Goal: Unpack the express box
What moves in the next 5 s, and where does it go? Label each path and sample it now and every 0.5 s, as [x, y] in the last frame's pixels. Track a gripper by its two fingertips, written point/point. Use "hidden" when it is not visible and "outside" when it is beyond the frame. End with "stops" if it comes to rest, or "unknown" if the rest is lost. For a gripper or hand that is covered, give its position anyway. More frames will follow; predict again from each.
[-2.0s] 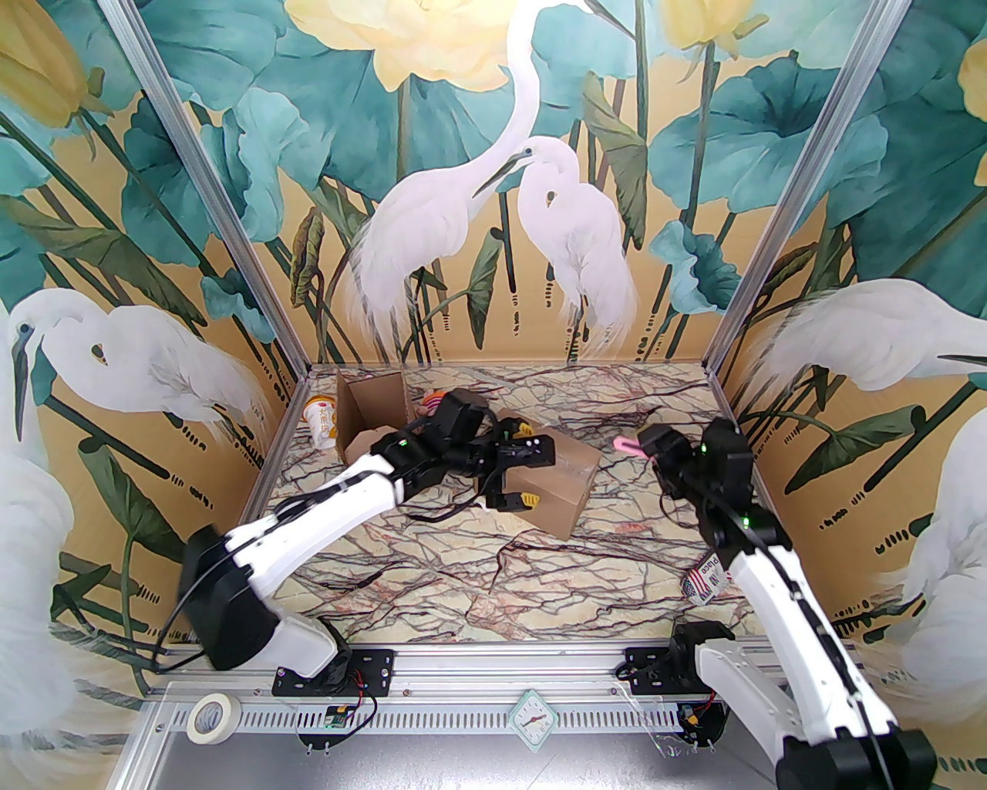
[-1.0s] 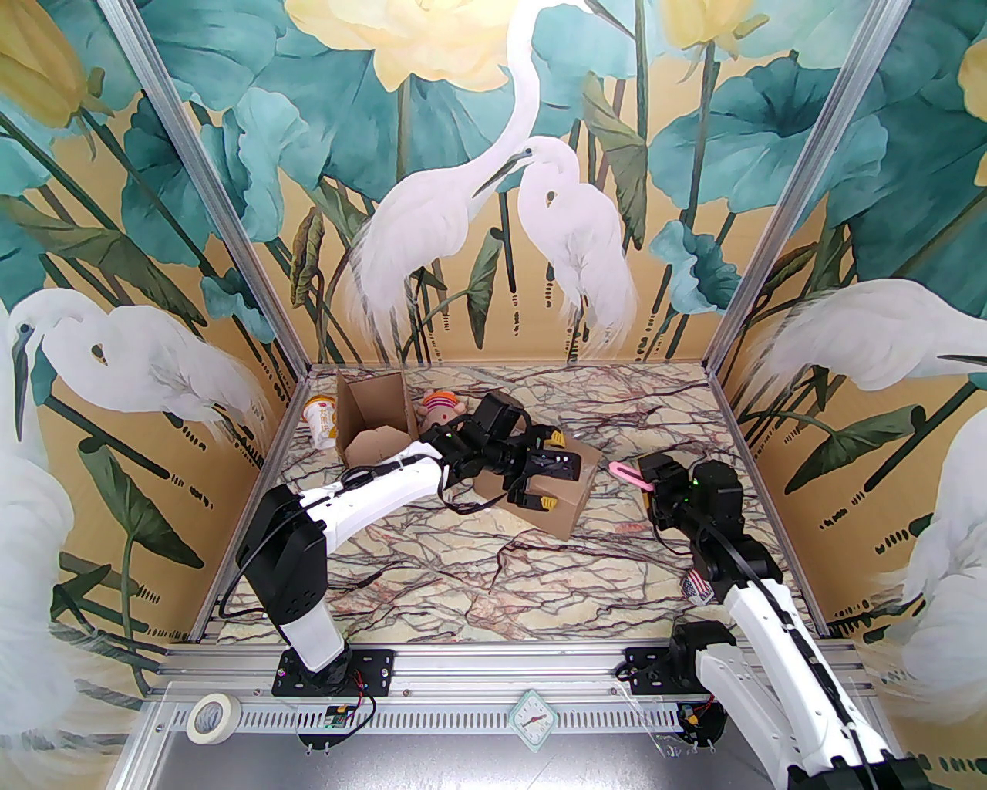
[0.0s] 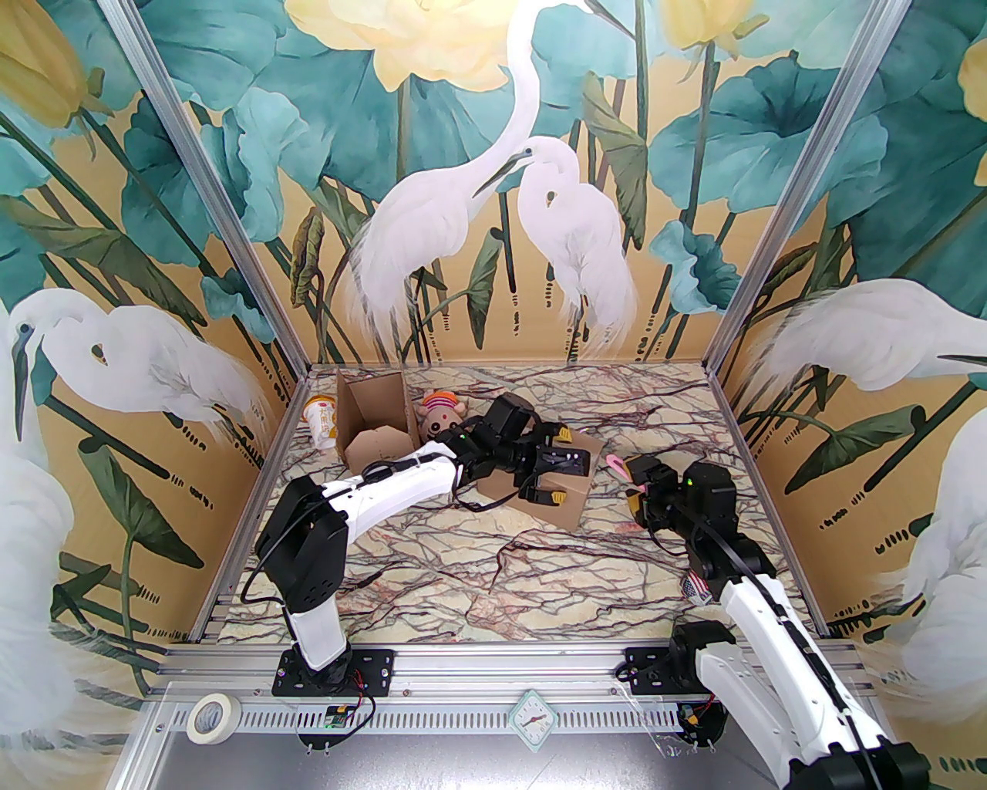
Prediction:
left gripper: [564, 497]/[571, 435] [559, 508]/[567, 446] [558, 512]/[565, 449] [558, 512]/[562, 449] [557, 510]/[559, 445] [561, 502]/[558, 435] [563, 492]/[558, 426] [564, 484]/[556, 420] stops
right gripper: [629, 491]/[637, 480] [627, 488]/[635, 476] [634, 484]/[642, 473] [637, 476]/[643, 465] [641, 472]/[646, 462] [652, 480]/[651, 462] [652, 477]/[649, 452] [645, 463]/[635, 437] [635, 464]/[616, 437] [629, 460]/[606, 438] [632, 463]/[603, 443]

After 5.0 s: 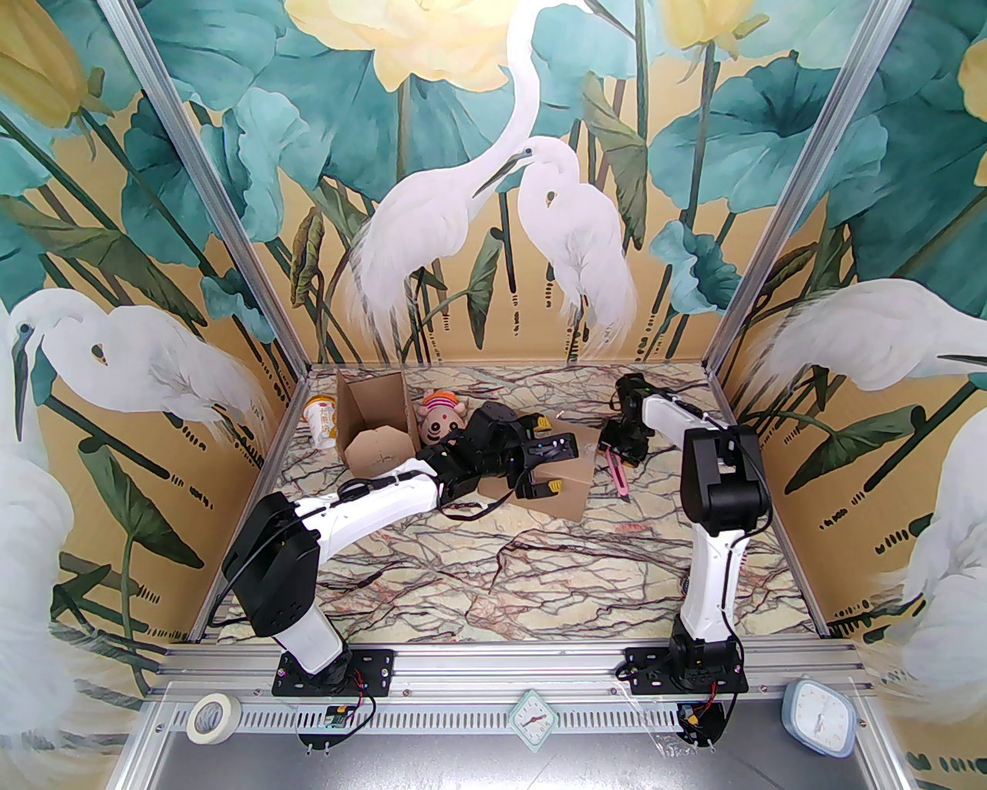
pink utility knife: [617, 471] [623, 471] [627, 455] [628, 416] [628, 388] [622, 409] [617, 430] [608, 430] [605, 428] [609, 434] [620, 451]
left gripper: [560, 486]/[551, 423] [572, 479]/[557, 415] [584, 467]/[567, 410] [595, 448]/[582, 410] [600, 433]/[591, 411] [584, 435]/[576, 412] [568, 438]/[561, 413] [553, 445]/[546, 421] [540, 448]/[534, 423] [535, 451]/[529, 424] [531, 447]/[525, 423]
right gripper: [632, 463]/[603, 443] [634, 465]/[615, 452] [635, 452]/[624, 444] [634, 419]/[628, 409] [632, 396]/[629, 385] [624, 416]/[618, 406] [615, 437]/[608, 427] [610, 435]/[600, 424] [608, 433]/[597, 423] [615, 437]/[603, 429] [629, 454]/[614, 444]

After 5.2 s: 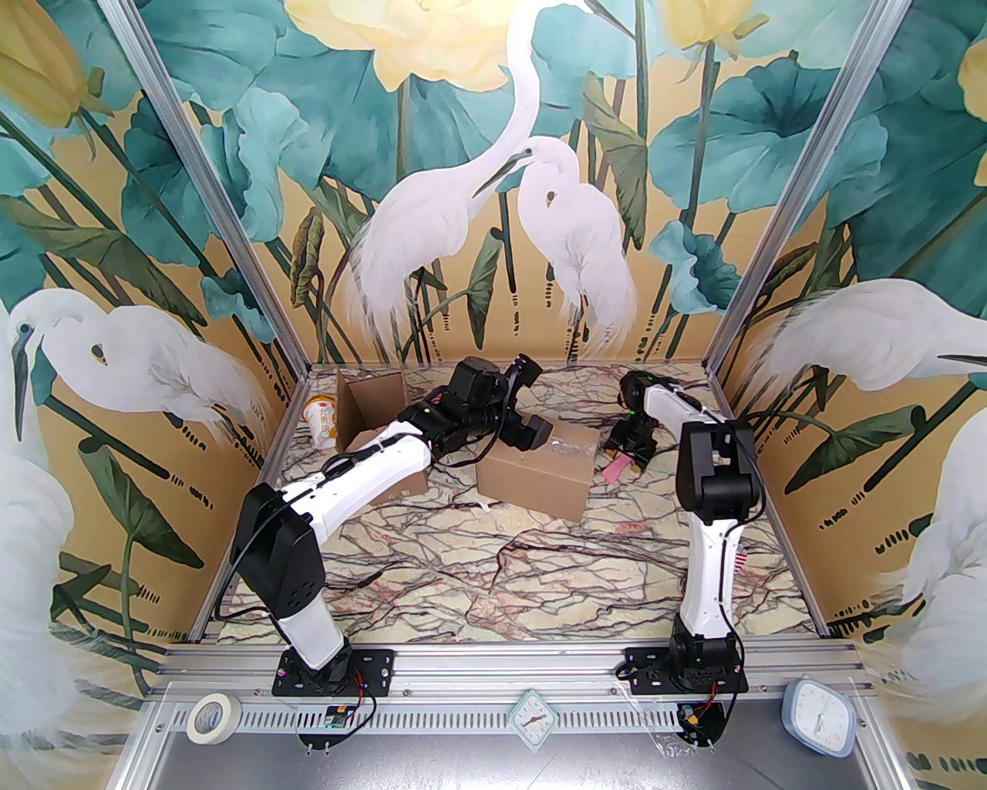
pink utility knife: [625, 458] [623, 461] [628, 450] [631, 437] [620, 430] [598, 438] [585, 449] [582, 449] [581, 429] [581, 404] [588, 397]
left gripper: [529, 446]/[523, 423] [529, 446]/[523, 423] [546, 444]/[529, 417] [564, 442]/[550, 399] [576, 443]/[583, 381] [576, 452]/[591, 393] [568, 458]/[583, 410] [563, 453]/[573, 427] [565, 432]/[570, 416] [574, 417]/[572, 399] [577, 421]/[571, 395]
right gripper: [634, 461]/[618, 451] [632, 461]/[618, 451] [635, 451]/[622, 442] [636, 441]/[626, 431] [625, 436]/[618, 423] [604, 442]/[595, 429] [590, 448]/[579, 430] [592, 443]/[571, 424] [611, 428]/[600, 404] [605, 417]/[620, 387] [597, 414]/[616, 385]

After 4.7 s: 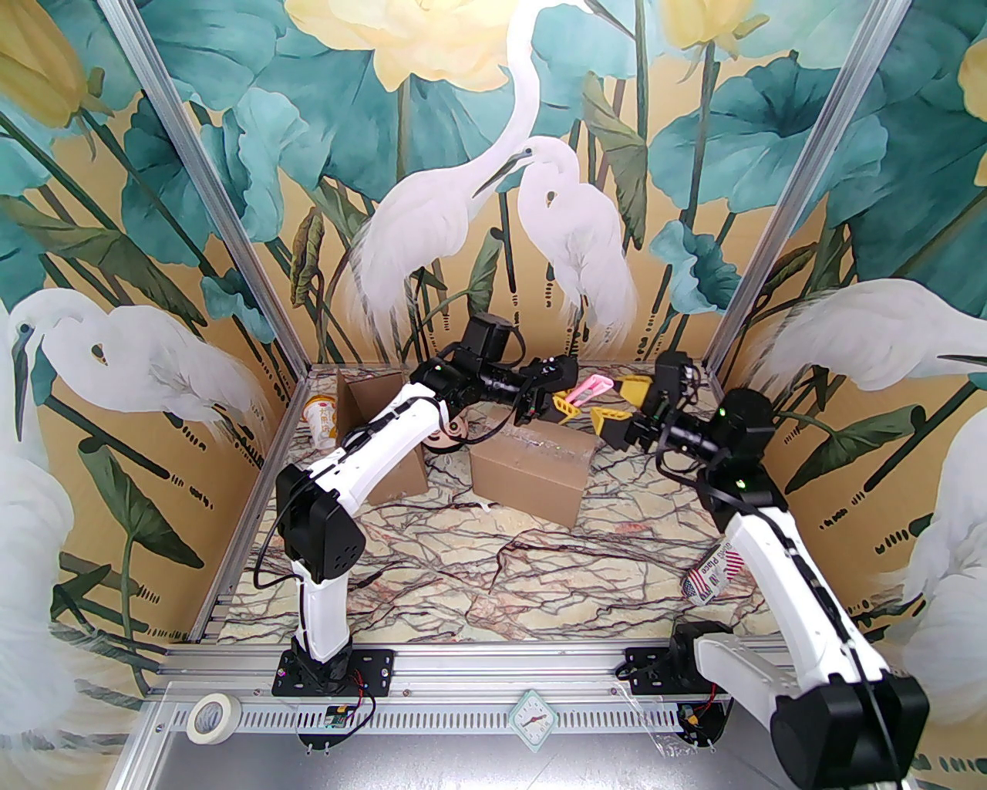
pink utility knife: [581, 395] [593, 398] [604, 401] [615, 404] [660, 440] [658, 452] [651, 450] [644, 446] [640, 445] stops
left gripper: [578, 413]/[574, 395] [576, 425]/[569, 394] [573, 437]/[564, 394] [571, 449]/[560, 393] [572, 474]/[578, 407] [567, 491]/[576, 426] [562, 500]/[571, 436] [559, 503]/[567, 439] [562, 500]/[569, 437] [566, 494]/[571, 432] [566, 490]/[567, 427]
right gripper: [594, 415]/[620, 384] [598, 414]/[613, 386] [603, 413]/[607, 388] [608, 412]/[600, 390] [652, 443]/[652, 423] [655, 455]/[656, 437] [650, 454]/[652, 436] [645, 450]/[646, 433] [642, 450]/[644, 433] stops

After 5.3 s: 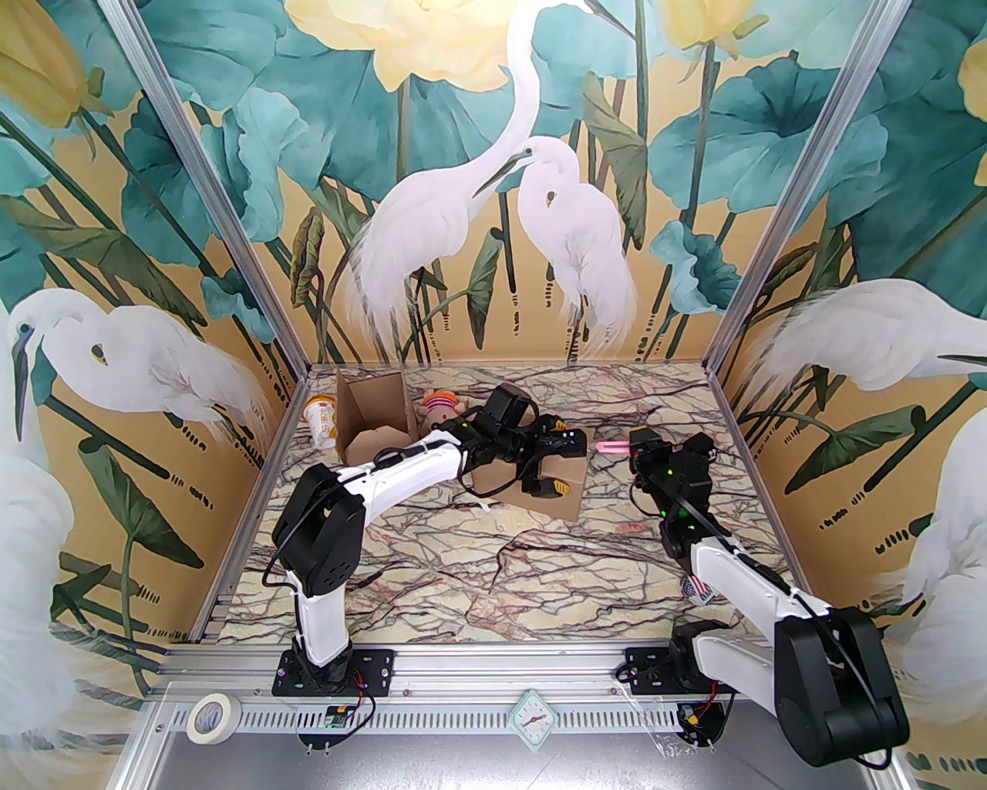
taped cardboard box: [532, 464] [533, 463] [534, 461] [533, 461] [529, 460] [534, 448] [524, 448] [527, 447] stops
pink utility knife: [632, 447] [632, 453] [632, 457] [632, 451] [629, 450] [628, 445] [615, 453] [611, 460] [657, 480] stops
left gripper: [566, 488]/[564, 424] [569, 488]/[568, 426] [571, 489]/[571, 427] [572, 485]/[568, 424] [570, 482]/[565, 421] [577, 480]/[572, 417] [564, 470]/[555, 410] [558, 466]/[549, 407] [555, 463]/[547, 406] [543, 409]/[532, 386] [532, 421]/[523, 396]
right gripper: [635, 454]/[637, 437] [635, 460]/[637, 443] [635, 464]/[637, 447] [633, 459]/[634, 443] [625, 458]/[628, 442] [623, 454]/[625, 438] [609, 461]/[612, 445] [605, 466]/[608, 452] [654, 488]/[655, 474] [659, 495]/[654, 463] [629, 473]/[625, 445]

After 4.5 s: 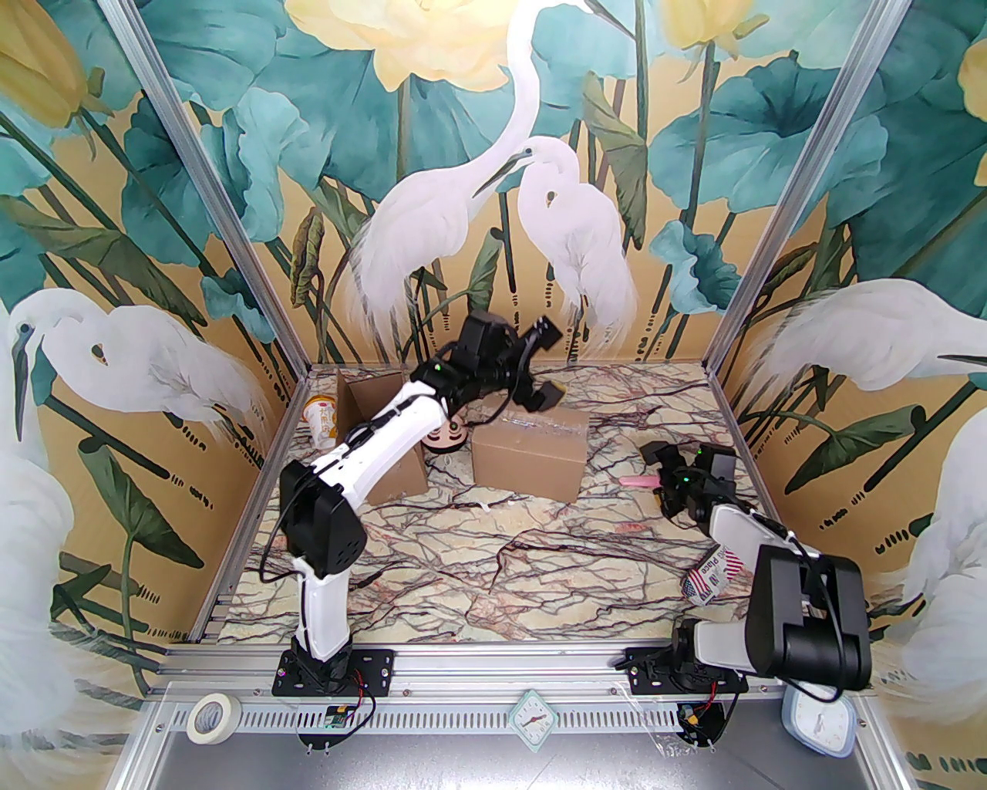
taped cardboard box: [531, 447] [531, 444] [532, 440] [533, 436] [531, 428] [522, 422] [510, 421] [504, 425] stops
left gripper: [543, 409]/[532, 386] [532, 421]/[523, 396] [521, 433]/[513, 406] [515, 442]/[509, 413] [517, 437]/[513, 413] [513, 432]/[510, 411] [505, 428]/[502, 409] [494, 427]/[492, 409] [484, 424]/[482, 407] [476, 418]/[474, 402] [473, 419]/[472, 403]
right gripper: [659, 495]/[654, 463] [629, 473]/[625, 445] [600, 450]/[597, 427] [578, 432]/[574, 412] [574, 425]/[570, 405] [560, 413]/[557, 396] [547, 408]/[544, 392] [537, 409]/[535, 393] [520, 419]/[518, 402] [508, 424]/[507, 406] [504, 429]/[502, 410]

